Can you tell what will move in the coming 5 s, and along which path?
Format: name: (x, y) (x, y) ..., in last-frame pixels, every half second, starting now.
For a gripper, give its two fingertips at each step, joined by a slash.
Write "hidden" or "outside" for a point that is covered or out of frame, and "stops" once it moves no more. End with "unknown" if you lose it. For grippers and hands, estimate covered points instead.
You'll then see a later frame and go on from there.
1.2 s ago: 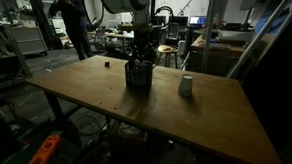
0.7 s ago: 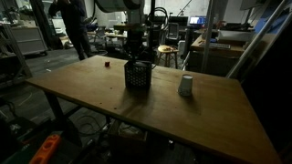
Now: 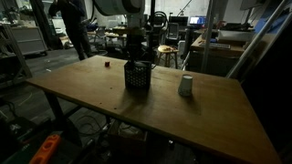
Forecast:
gripper: (134, 68)/(133, 68) (134, 67)/(133, 67) (134, 62)/(133, 62) (132, 59)/(131, 59) (136, 60)/(135, 60) (140, 61)/(139, 61) (141, 61)/(140, 61) (138, 62)/(137, 62) (137, 63)/(136, 63) (138, 71)/(137, 71) (141, 77)/(140, 77)

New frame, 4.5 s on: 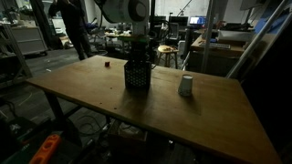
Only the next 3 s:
gripper: (138, 72)/(137, 72) (141, 77)/(140, 77) (141, 72)/(140, 72) (141, 55)/(140, 55) (137, 45)/(135, 45) (137, 44)/(132, 44) (137, 44)/(132, 44)

